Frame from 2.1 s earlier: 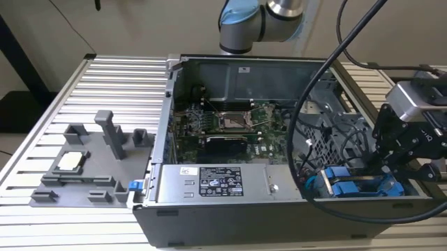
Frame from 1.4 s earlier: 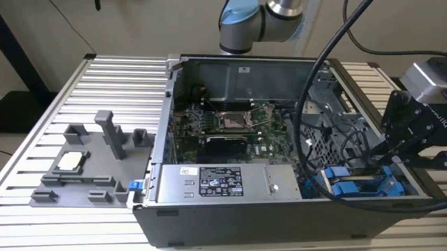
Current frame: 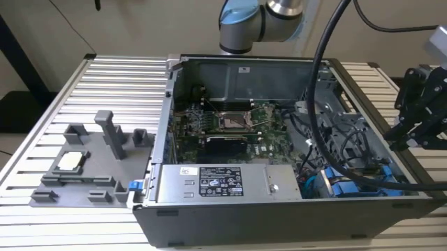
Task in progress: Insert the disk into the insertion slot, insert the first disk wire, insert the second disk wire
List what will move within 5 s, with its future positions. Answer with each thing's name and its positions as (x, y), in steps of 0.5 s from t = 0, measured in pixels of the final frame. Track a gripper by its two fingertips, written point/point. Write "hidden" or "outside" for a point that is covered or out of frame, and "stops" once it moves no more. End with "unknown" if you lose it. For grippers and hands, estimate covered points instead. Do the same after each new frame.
gripper: (389, 137)/(395, 147) (385, 132)/(390, 141) (380, 126)/(385, 134) (375, 120)/(380, 128) (372, 116)/(377, 124) (371, 115)/(376, 123) (363, 114)/(367, 122) (352, 113)/(357, 121) (343, 113)/(347, 121) (335, 113)/(339, 121) (334, 116)/(338, 124)

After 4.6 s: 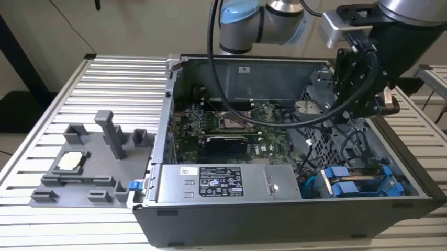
gripper: (335, 114)/(338, 121) (334, 117)/(338, 124) (331, 118)/(335, 125) (328, 119)/(333, 126) (328, 122)/(333, 129) (324, 123)/(329, 129) (322, 123)/(326, 129) (323, 124)/(328, 130) stops

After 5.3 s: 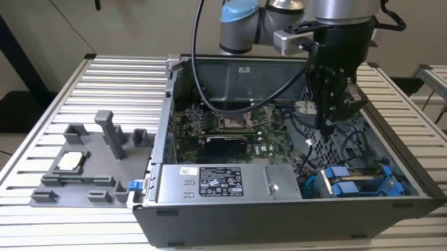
black disk cable with white tag: (305, 135) (305, 135) (305, 135) (305, 135) (305, 135) (307, 134) (307, 134) (307, 134) (308, 135) (312, 138) (316, 141)
gripper: (321, 128)/(326, 133) (321, 128)/(326, 134) (320, 127)/(325, 132) (320, 126)/(325, 132) (320, 127)/(325, 132) (321, 128)/(324, 130) (322, 128)/(323, 130) (322, 128)/(323, 130) (323, 130)/(325, 132) (328, 137)/(330, 140) (334, 145)/(337, 148)

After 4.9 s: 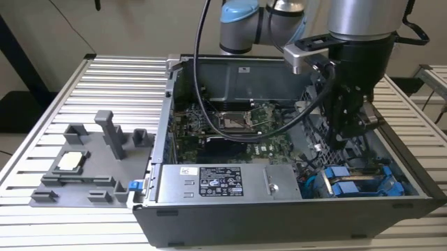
black disk cable with white tag: (315, 140) (320, 143) (325, 145) (328, 147) stops
gripper: (333, 144)/(335, 146) (340, 152)/(343, 154) (349, 159)/(352, 162) (358, 163)/(361, 166) (360, 163)/(362, 166) (358, 161)/(360, 163) (353, 155)/(356, 158) (351, 151)/(353, 154) (352, 154)/(355, 157) (354, 159)/(356, 162) (355, 162)/(357, 165)

